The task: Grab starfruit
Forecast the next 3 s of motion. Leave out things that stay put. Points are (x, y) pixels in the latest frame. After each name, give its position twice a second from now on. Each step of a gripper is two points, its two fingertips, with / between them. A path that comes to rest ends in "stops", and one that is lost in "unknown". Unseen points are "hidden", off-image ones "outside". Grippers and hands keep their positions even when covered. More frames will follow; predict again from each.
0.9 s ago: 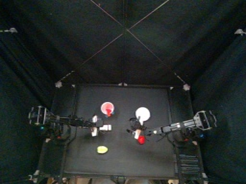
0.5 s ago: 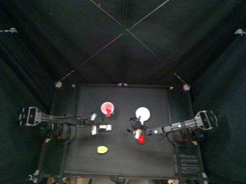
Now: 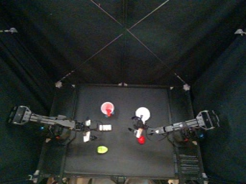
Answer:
robot's left gripper: (100, 130)/(99, 139) (99, 145)/(97, 153) (101, 146)/(99, 155) (102, 145)/(101, 154) (104, 145)/(103, 153) (106, 143)/(104, 151) (107, 142)/(104, 151)

